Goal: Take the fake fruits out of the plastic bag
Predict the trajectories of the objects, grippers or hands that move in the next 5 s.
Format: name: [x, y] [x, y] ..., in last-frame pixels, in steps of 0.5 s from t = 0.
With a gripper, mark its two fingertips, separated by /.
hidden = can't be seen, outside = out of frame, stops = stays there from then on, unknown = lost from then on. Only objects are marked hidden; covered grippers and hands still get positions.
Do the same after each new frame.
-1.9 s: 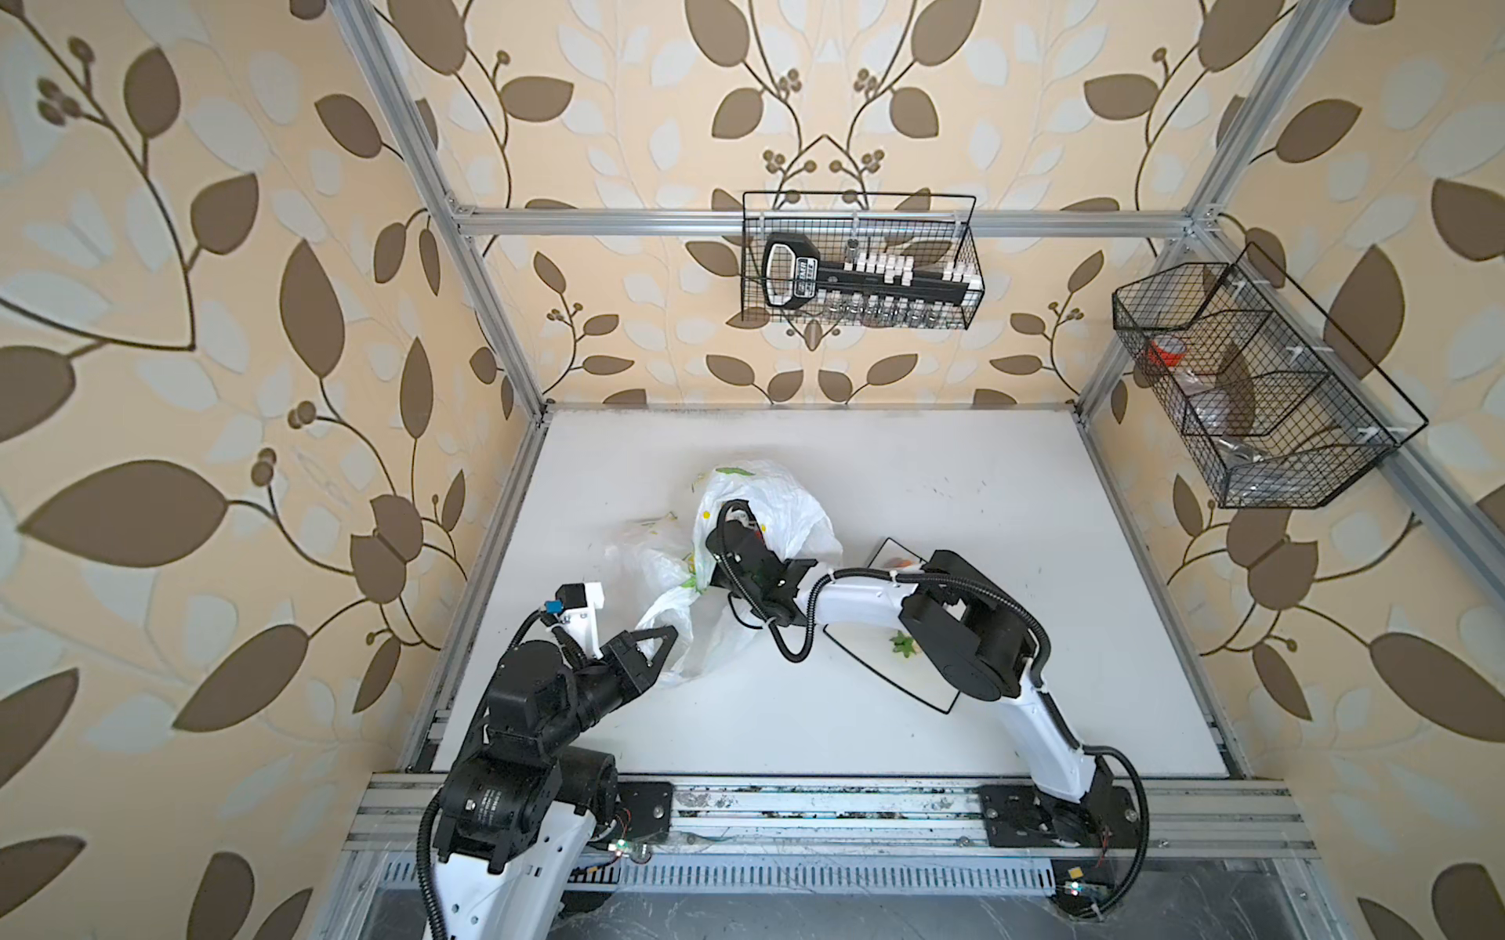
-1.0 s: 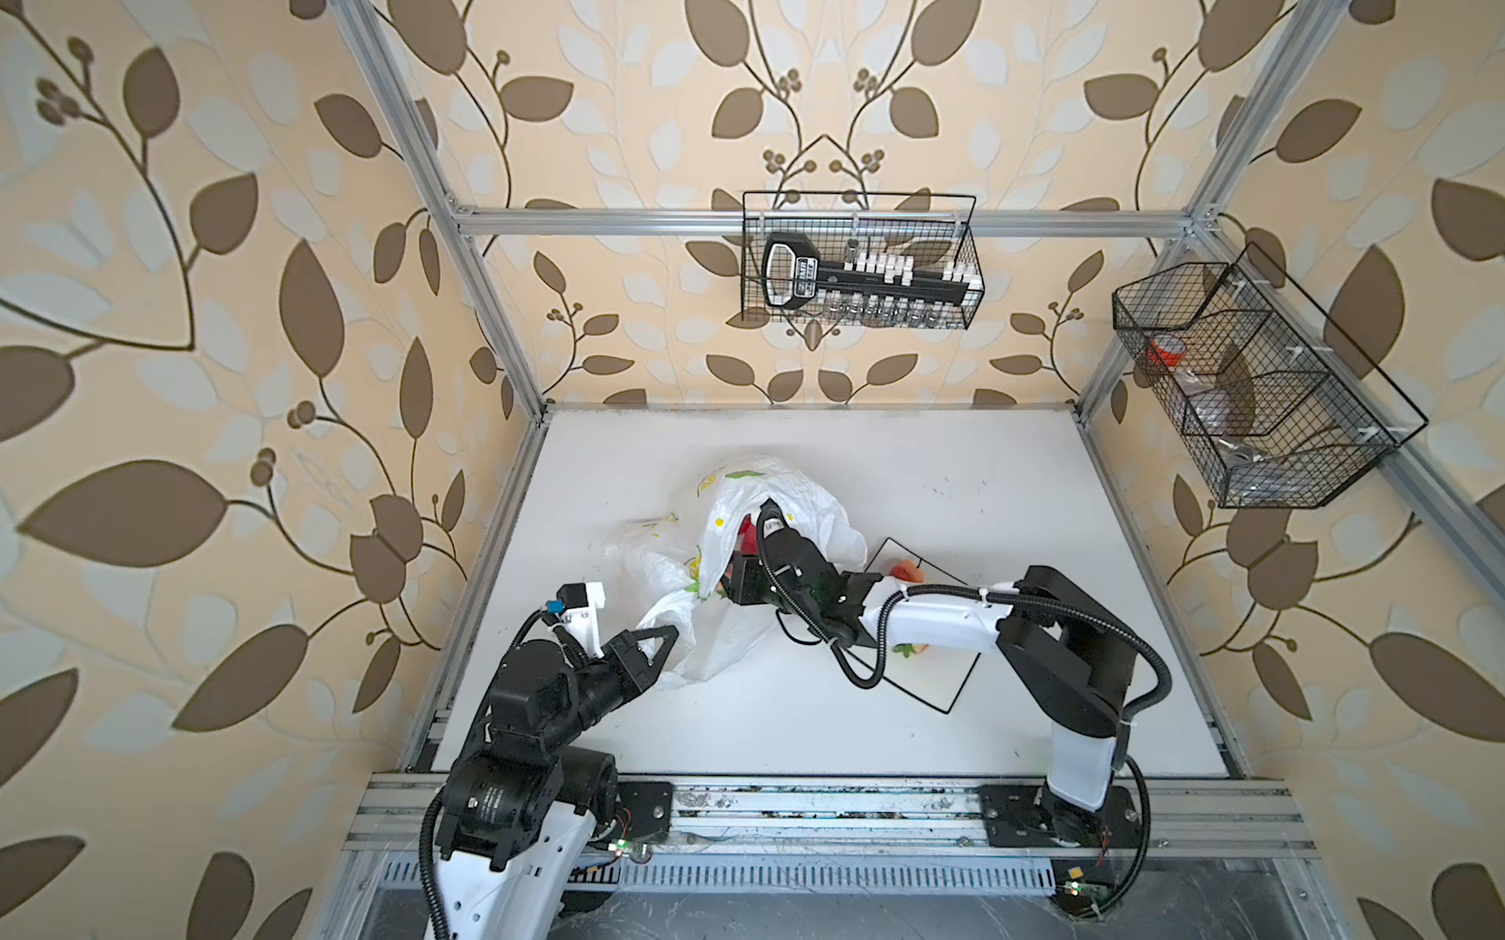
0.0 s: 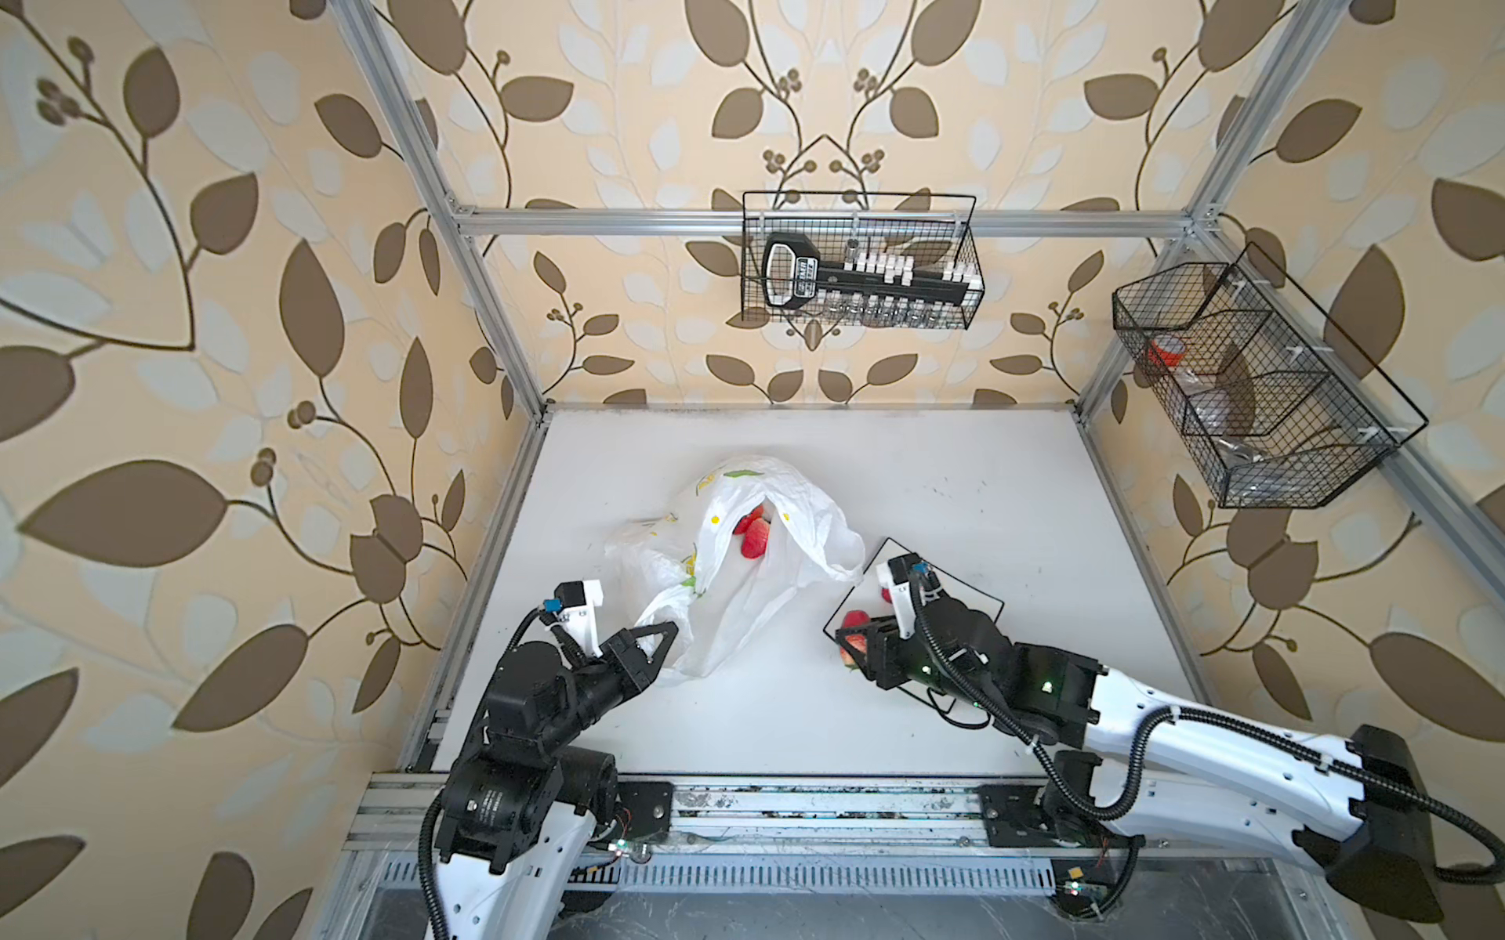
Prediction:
pink-red fake strawberry: [856, 637] [949, 630] [960, 636] hidden hidden [962, 639] [962, 639] hidden hidden hidden hidden
robot's right gripper: [839, 635]/[863, 628] [954, 613]/[979, 625] [944, 622]/[979, 640] [948, 594]/[986, 610] [836, 643]/[856, 613] [739, 634]/[760, 602] [715, 594]/[735, 589] [700, 580]/[721, 590] [696, 539]/[714, 558] [675, 537]/[694, 555] [671, 529]/[687, 543]

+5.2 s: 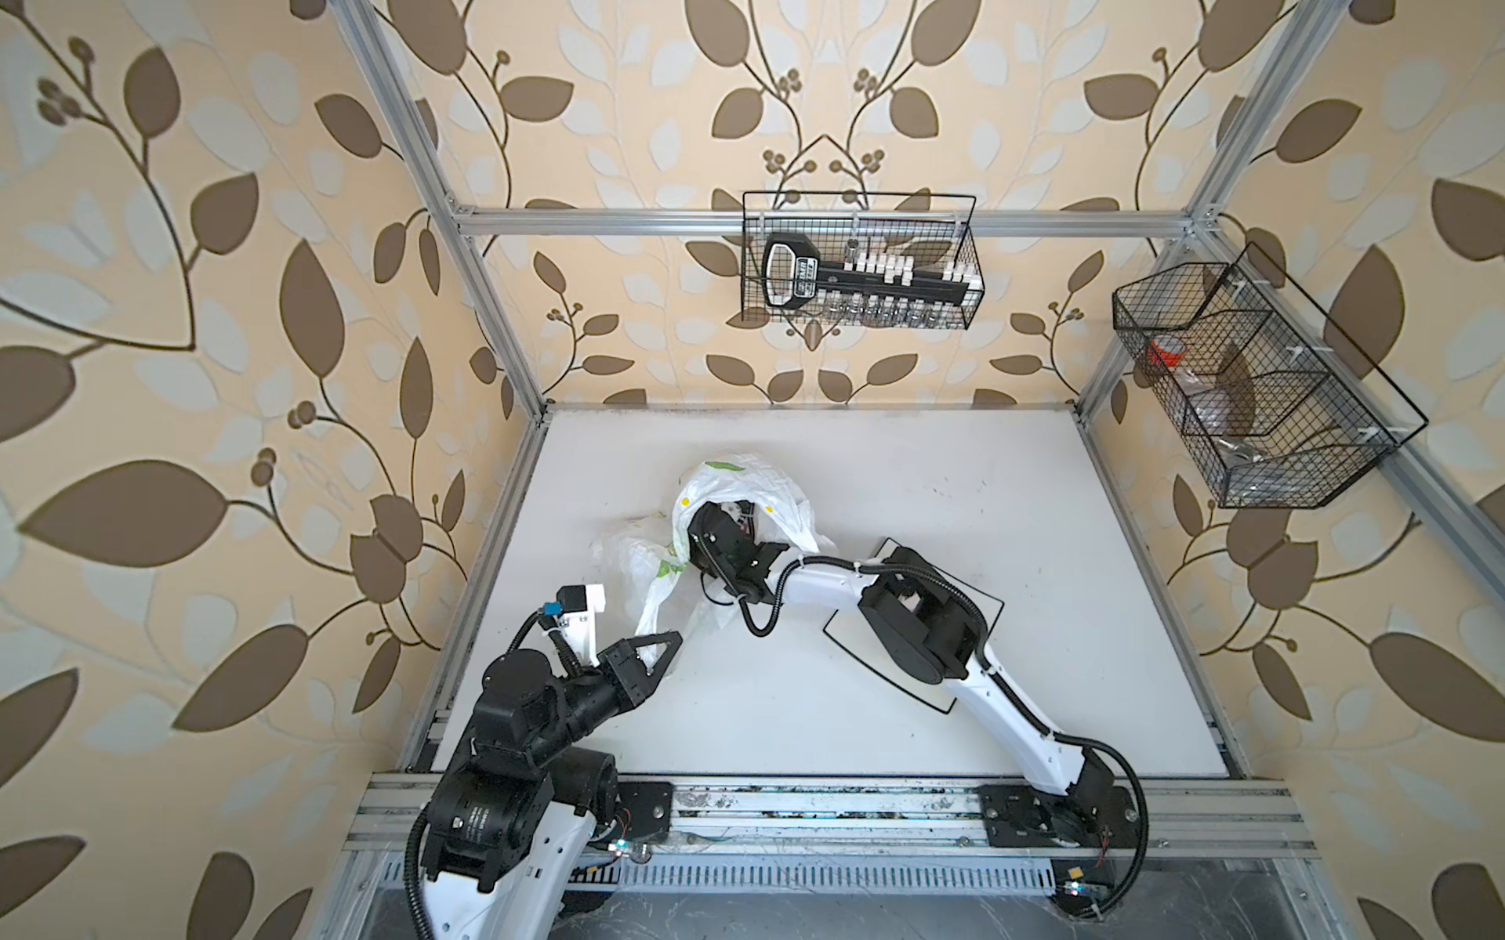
yellow fake lemon with leaves: hidden hidden hidden hidden [762, 599] [832, 625] [866, 615] [877, 608] stops
robot's right gripper: [682, 531]/[687, 535] [688, 536]/[689, 537] [706, 554]/[707, 554] [720, 574]/[721, 574] [771, 637]/[773, 636] [843, 667]/[845, 666] [879, 635]/[883, 635] [871, 629]/[884, 630] [869, 613]/[899, 613] [840, 606]/[856, 595] [755, 594]/[765, 587]

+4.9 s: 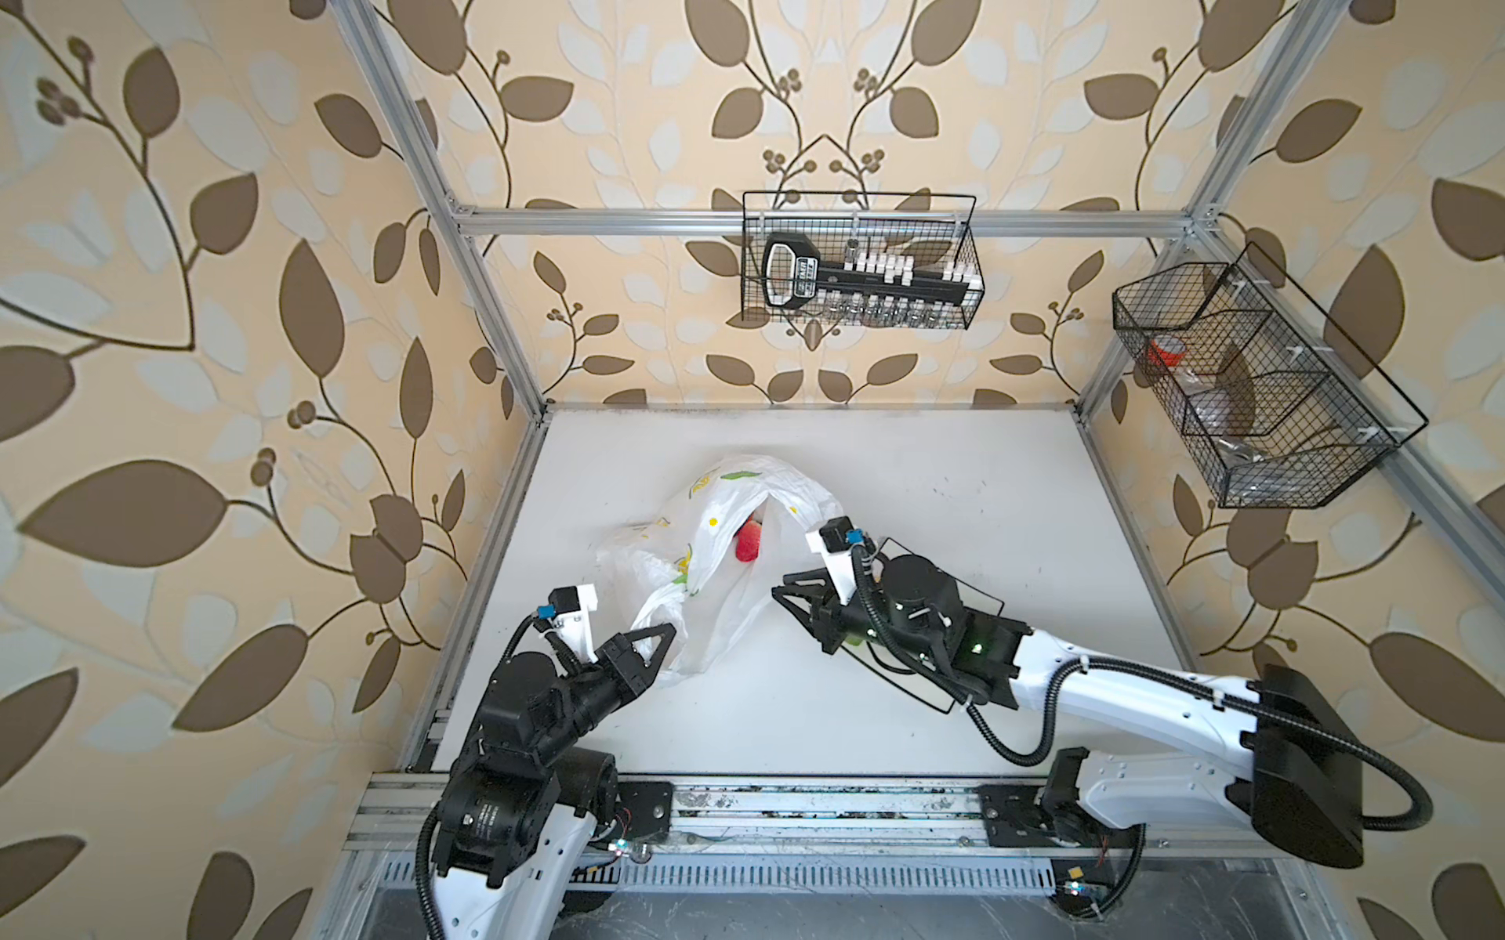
white plastic bag: [729, 559] [729, 559] [726, 560] [722, 562] [715, 564] [716, 581] [717, 599] stops
crimson fake fruit: [748, 545] [748, 545] [744, 538] [739, 527] [727, 522] hidden hidden hidden hidden hidden hidden
robot's left gripper: [672, 628]/[672, 627] [672, 629]/[672, 628] [668, 626]/[669, 625] [671, 636]/[672, 635] [677, 650]/[678, 650] [677, 654]/[678, 654] [676, 642]/[678, 642] [674, 643]/[681, 638] [671, 650]/[702, 643] [668, 643]/[708, 635] [659, 625]/[707, 619]
robot's right gripper: [773, 594]/[783, 584] [720, 595]/[730, 593] [704, 563]/[720, 563] [723, 540]/[752, 537] [739, 537]/[776, 535] [746, 537]/[772, 536] [723, 543]/[748, 541] [707, 580]/[731, 571] [705, 571]/[729, 563] [689, 559]/[713, 552] [689, 564]/[713, 557]

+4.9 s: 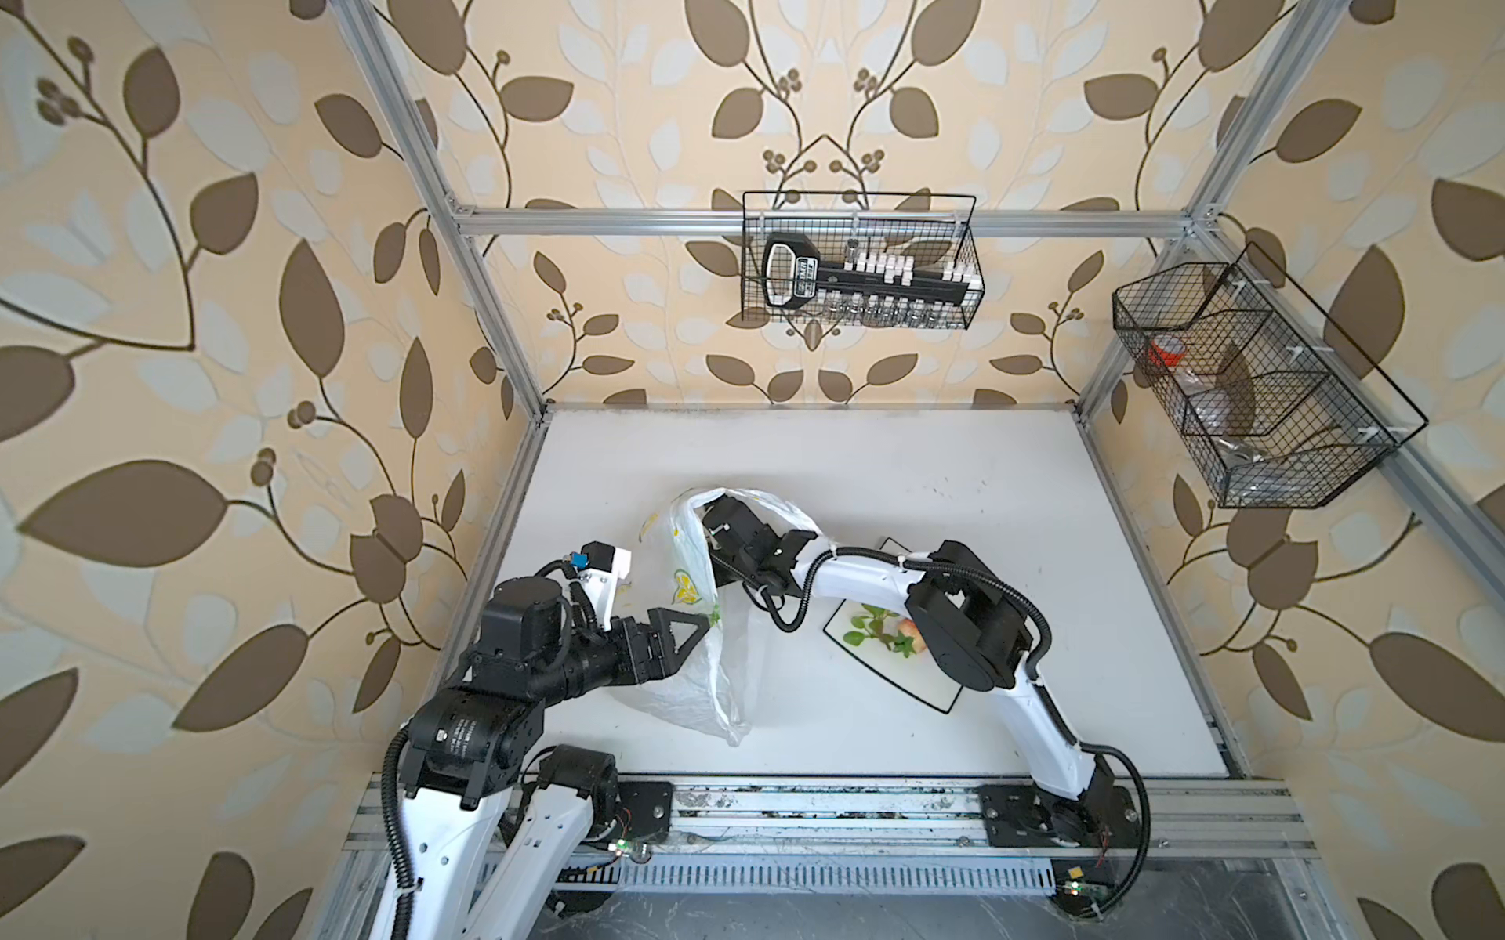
robot's left gripper: [659, 630]/[706, 623] [700, 619]/[759, 638] [699, 600]/[765, 632] [719, 622]/[790, 650] [697, 629]/[770, 656] [674, 647]/[714, 661] [663, 654]/[665, 654] [667, 634]/[669, 634] [666, 641]/[667, 641] [673, 651]/[675, 651] [673, 652]/[675, 652]
robot's right gripper: [689, 564]/[714, 556] [683, 566]/[708, 559] [683, 566]/[707, 559] [682, 567]/[706, 560] [682, 567]/[706, 560] [682, 567]/[706, 561] [690, 577]/[714, 570] [699, 588]/[720, 576] [715, 584]/[736, 571] [702, 583]/[735, 563] [694, 581]/[729, 562]

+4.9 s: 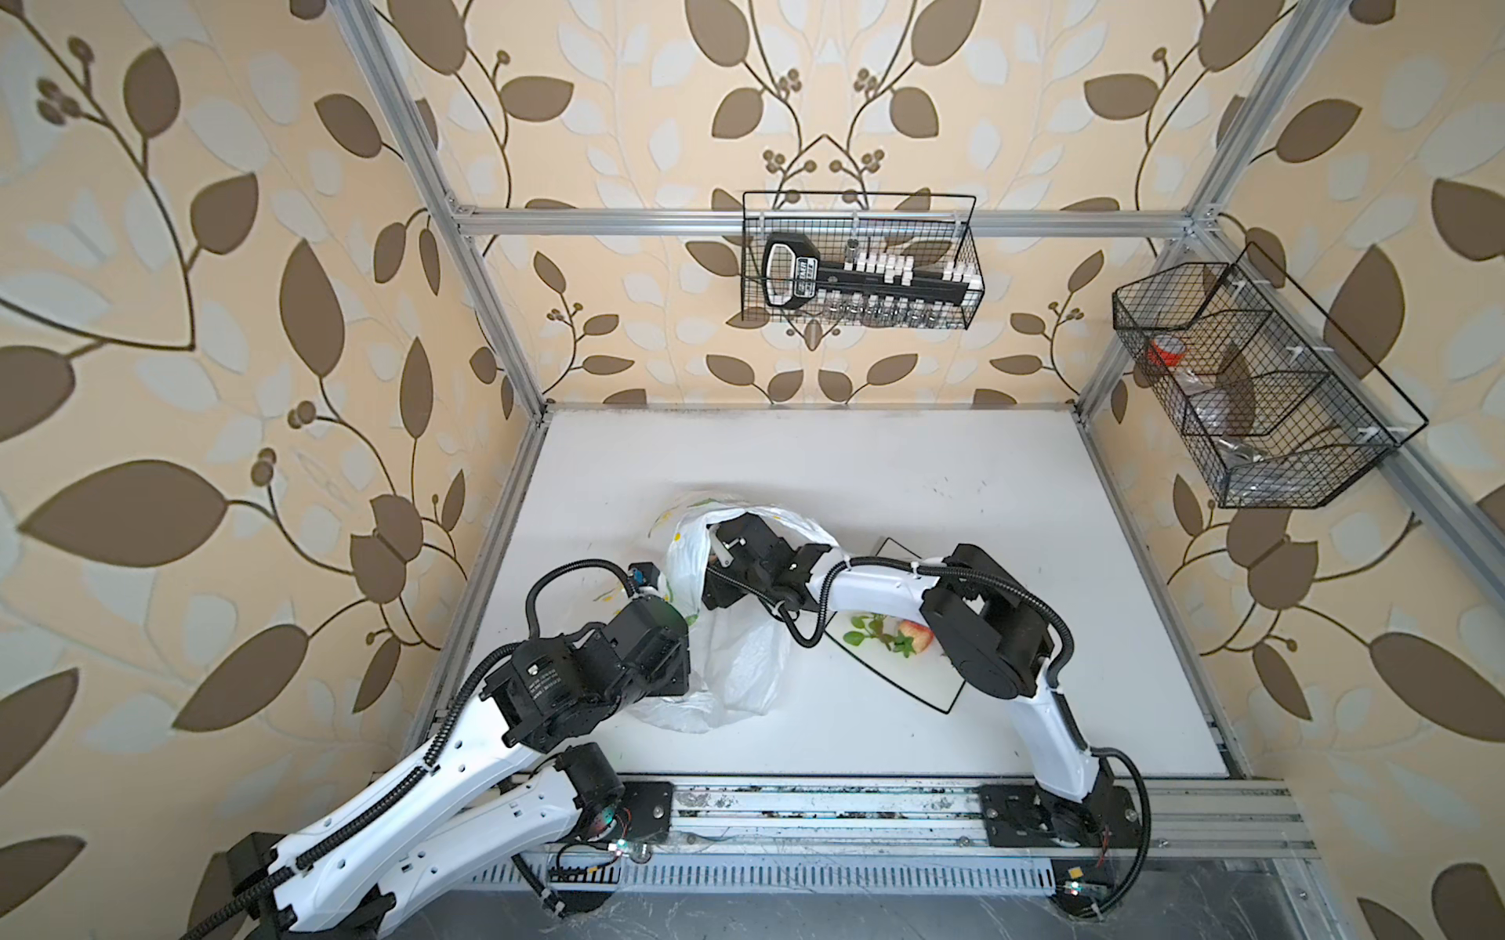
crimson fake fruit: hidden [712, 573] hidden hidden hidden hidden [760, 622] [866, 606] [943, 581] [941, 594] [939, 600]
robot's left gripper: [674, 652]/[675, 652] [672, 653]/[673, 653] [672, 653]/[674, 653] [674, 652]/[676, 652] [673, 642]/[675, 642] [674, 626]/[676, 626] [672, 614]/[674, 614] [683, 615]/[685, 615] [687, 615]/[689, 615] [689, 619]/[691, 618] [688, 628]/[690, 627]
robot's right gripper: [692, 582]/[726, 562] [696, 573]/[728, 557] [686, 578]/[718, 564] [678, 584]/[706, 570] [686, 582]/[711, 568] [702, 620]/[725, 604] [734, 633]/[755, 615] [840, 619]/[864, 608] [937, 570]/[964, 580] [935, 579]/[962, 592] [930, 576]/[971, 597]

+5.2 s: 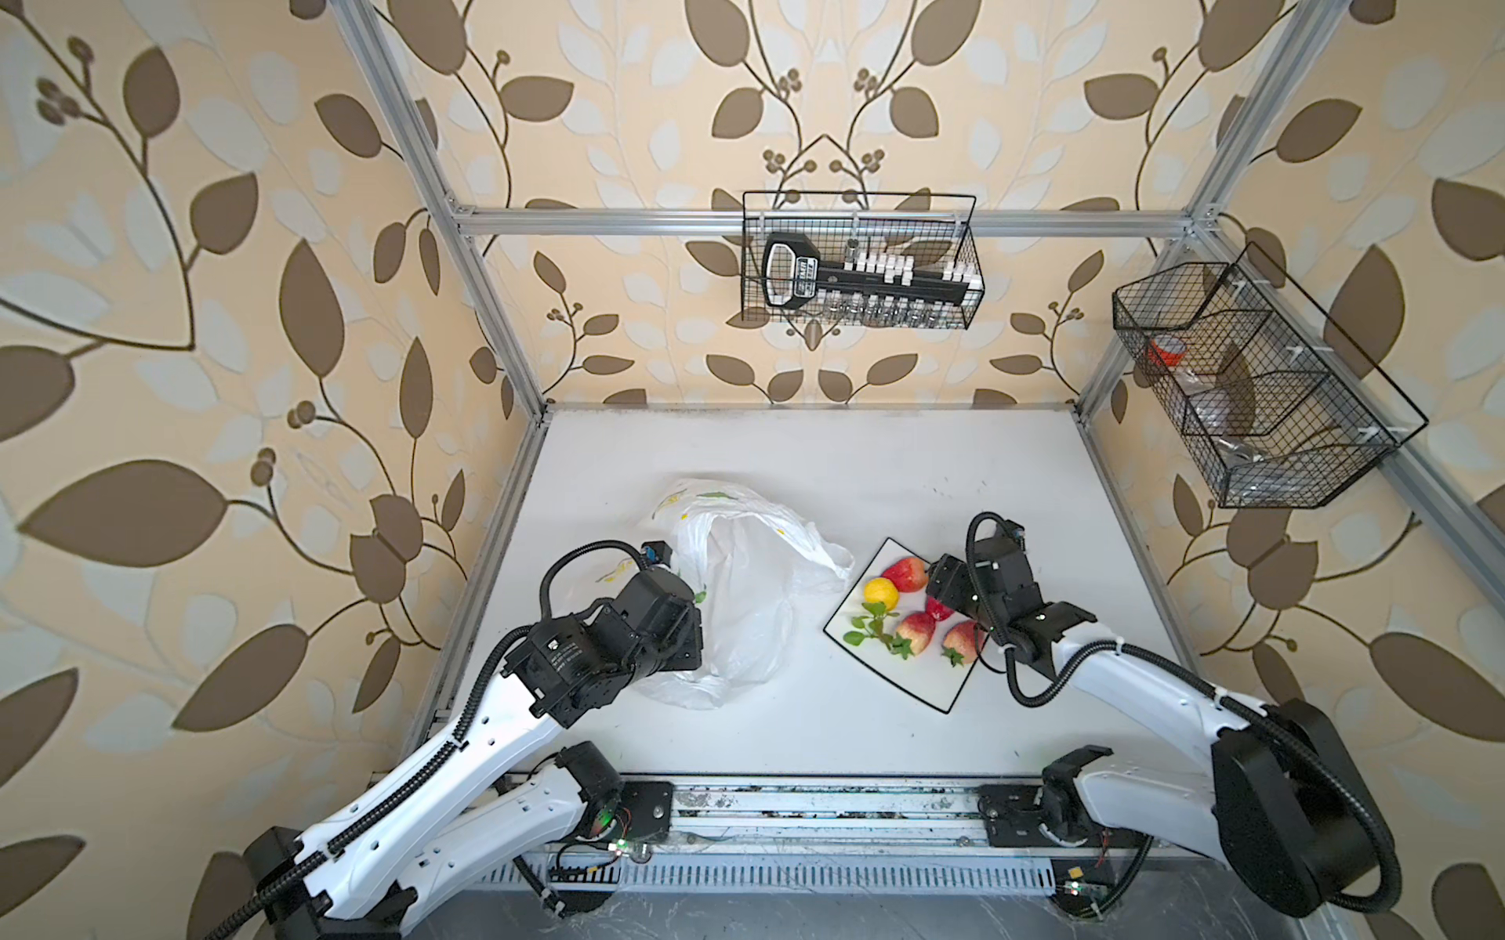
white plastic bag: [734, 590] [731, 585] [738, 557] [737, 558] [733, 566] stops
robot's left gripper: [687, 630]/[689, 629] [688, 609]/[689, 610] [709, 591]/[711, 591] [696, 608]/[697, 608] [694, 617]/[696, 617] [687, 631]/[688, 631] [692, 636]/[694, 636] [691, 634]/[693, 634] [687, 633]/[688, 633] stops
robot's right gripper: [932, 569]/[975, 591] [906, 550]/[934, 549] [764, 626]/[780, 597] [712, 590]/[728, 570] [684, 598]/[703, 587] [673, 544]/[708, 547] [661, 523]/[697, 535] [658, 509]/[690, 524] [668, 512]/[688, 521] [684, 523]/[703, 529] [706, 541]/[725, 543]

